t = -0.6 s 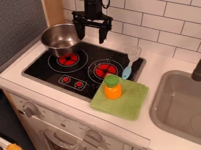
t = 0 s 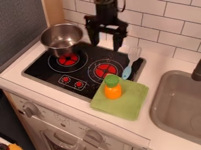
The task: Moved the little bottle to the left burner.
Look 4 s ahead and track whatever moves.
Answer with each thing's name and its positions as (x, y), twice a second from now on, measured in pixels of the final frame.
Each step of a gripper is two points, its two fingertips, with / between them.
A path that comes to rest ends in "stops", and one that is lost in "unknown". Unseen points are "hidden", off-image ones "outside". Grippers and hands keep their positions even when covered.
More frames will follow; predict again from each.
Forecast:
orange bottle with green top: (113, 87) (113, 87) (113, 87) (101, 83) (81, 75) (61, 68) (49, 64) (48, 64) (48, 65)
black robot gripper: (95, 45)/(116, 51) (98, 61)/(117, 68) (102, 78)/(118, 86) (91, 80)/(107, 88) (71, 74)/(86, 79) (51, 67)/(66, 71) (40, 62)/(55, 65) (40, 59)/(57, 62) (40, 55)/(60, 60)

